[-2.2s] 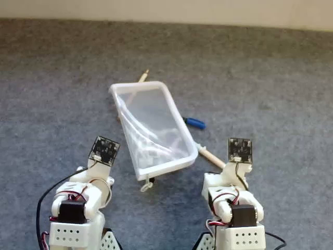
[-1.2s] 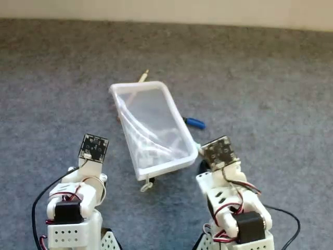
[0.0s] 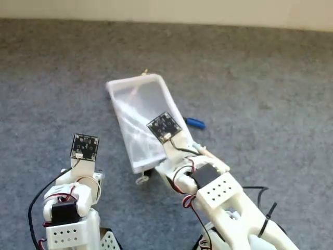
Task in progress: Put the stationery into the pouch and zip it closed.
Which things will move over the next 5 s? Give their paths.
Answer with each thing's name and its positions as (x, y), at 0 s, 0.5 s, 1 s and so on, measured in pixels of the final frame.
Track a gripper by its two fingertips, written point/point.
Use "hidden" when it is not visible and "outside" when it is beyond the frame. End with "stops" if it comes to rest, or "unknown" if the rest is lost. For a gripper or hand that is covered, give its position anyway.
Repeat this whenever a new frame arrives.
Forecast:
white mesh zipper pouch: (148, 121) (138, 112) (128, 103) (127, 99) (127, 98) (126, 96) (124, 93) (119, 90) (108, 90) (108, 93) (108, 95)
tan wooden pen: (133, 94) (132, 93) (132, 92) (132, 92) (132, 92) (132, 92) (131, 92) (130, 91) (127, 90) stops
bundled white cable zipper pull: (163, 156) (153, 146) (144, 136) (142, 135) (142, 135) (141, 134) (141, 131) (141, 129) (142, 127) stops
left gripper: (79, 174)/(94, 174) (79, 174)/(94, 174) (79, 174)/(94, 174) (79, 174)/(94, 174) (79, 174)/(94, 174) (79, 174)/(94, 174) (79, 174)/(94, 174) (79, 174)/(94, 174) (78, 172)/(96, 172) (73, 162)/(105, 160) (72, 155)/(106, 150)
right gripper: (155, 170)/(168, 162) (143, 159)/(156, 151) (131, 148)/(145, 140) (131, 147)/(147, 141) (133, 148)/(151, 146) (132, 142)/(150, 143) (131, 137)/(147, 140) (130, 134)/(143, 138) (130, 133)/(136, 136) (130, 132)/(136, 134) (131, 130)/(137, 133)

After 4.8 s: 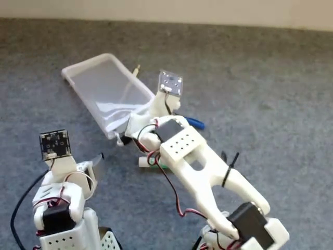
white mesh zipper pouch: (108, 94) (108, 96) (108, 96) (106, 92) (101, 94) (103, 95) (103, 98) (101, 102) (101, 101) (100, 101) (94, 99)
bundled white cable zipper pull: (143, 125) (143, 124) (143, 124) (138, 124) (144, 111) (161, 102) (158, 110) (150, 122) stops
left gripper: (69, 159)/(102, 154) (76, 149)/(110, 144) (78, 140)/(111, 133) (79, 133)/(102, 129) (81, 131)/(90, 130) (81, 131)/(86, 130) (74, 134)/(85, 133) (65, 139)/(83, 135) (59, 144)/(85, 136) (53, 150)/(88, 136) (52, 151)/(88, 136)
right gripper: (131, 131)/(136, 133) (132, 130)/(137, 132) (132, 130)/(137, 132) (129, 128)/(135, 131) (138, 121)/(143, 123) (157, 110)/(162, 113) (156, 114)/(165, 115) (151, 121)/(164, 121) (144, 130)/(158, 124) (137, 139)/(151, 127) (135, 139)/(147, 128)

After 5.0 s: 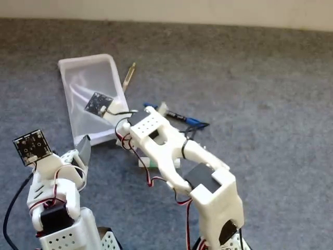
white mesh zipper pouch: (94, 99) (95, 100) (101, 101) (103, 101) (107, 105) (121, 101) (127, 101) (127, 101) (127, 103) (117, 108) (106, 111)
left gripper: (52, 151)/(88, 136) (52, 151)/(88, 136) (54, 150)/(92, 134) (59, 145)/(100, 131) (65, 145)/(108, 140) (62, 143)/(101, 136) (62, 141)/(100, 133) (67, 136)/(102, 130) (68, 136)/(101, 132) (72, 135)/(79, 134) (67, 137)/(72, 136)
right gripper: (135, 139)/(147, 128) (138, 138)/(143, 133) (132, 129)/(137, 124) (133, 127)/(137, 122) (133, 123)/(138, 119) (133, 122)/(137, 117) (133, 122)/(137, 118) (133, 122)/(138, 118) (130, 138)/(135, 134) (127, 142)/(132, 138) (139, 130)/(144, 127)

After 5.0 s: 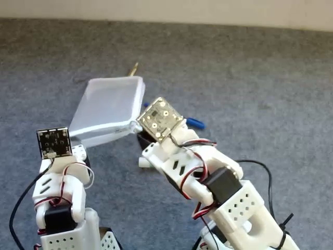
white mesh zipper pouch: (106, 111) (103, 113) (81, 121) (61, 127) (55, 128) stops
tan wooden pen: (125, 87) (124, 87) (117, 86) (112, 86) (112, 86) (112, 86) (112, 86) (112, 86) (111, 85) hidden hidden
left gripper: (67, 137)/(72, 136) (63, 138)/(68, 137) (44, 143)/(49, 141) (28, 149)/(33, 146) (23, 156)/(28, 153) stops
right gripper: (139, 130)/(144, 127) (144, 128)/(157, 118) (156, 123)/(172, 115) (161, 119)/(179, 112) (138, 112)/(157, 110) (113, 101)/(130, 99) (104, 99)/(121, 96) (102, 99)/(118, 96) (101, 99)/(115, 96) (103, 98)/(113, 96) (104, 97)/(111, 97)

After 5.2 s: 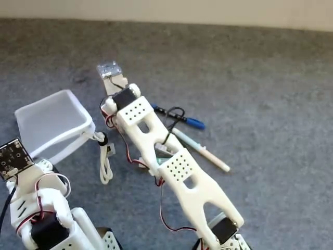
tan wooden pen: hidden hidden hidden hidden hidden (205, 162) (199, 164) (196, 165) (195, 164) stops
right gripper: (105, 97)/(110, 97) (111, 98)/(116, 97) (126, 99)/(132, 97) (151, 116)/(157, 114) (180, 145)/(186, 143) (203, 167)/(209, 166) (200, 164)/(213, 162) (194, 158)/(212, 155) (189, 150)/(205, 147) (185, 144)/(197, 141) (184, 139)/(193, 137)

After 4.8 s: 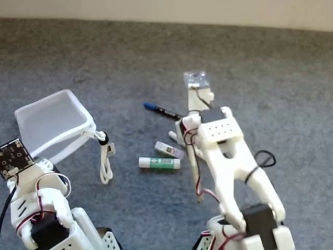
white mesh zipper pouch: (54, 126) (65, 125) (77, 125) (87, 126) (92, 128) (91, 129) (90, 130) stops
tan wooden pen: (193, 164) (193, 164) (193, 164) (187, 158) (172, 147) (148, 128) (123, 110) (106, 105) (97, 121) (93, 131) hidden
bundled white cable zipper pull: (106, 158) (116, 160) (126, 163) (134, 165) (139, 166) (138, 167) stops
left gripper: (27, 157)/(31, 155) (32, 149)/(37, 147) (36, 140)/(42, 139) (44, 129)/(50, 129) (49, 123)/(54, 123) (48, 124)/(54, 124) (48, 125)/(53, 124) (47, 126)/(53, 125) (47, 126)/(53, 125) (46, 126)/(52, 125) (44, 127)/(50, 126)
right gripper: (183, 140)/(192, 138) (186, 137)/(194, 136) (189, 134)/(196, 134) (183, 130)/(191, 129) (168, 120)/(178, 118) (145, 103)/(156, 100) (122, 87)/(135, 82) (104, 86)/(117, 79) (94, 108)/(104, 99) (101, 122)/(111, 112) (133, 124)/(148, 116)

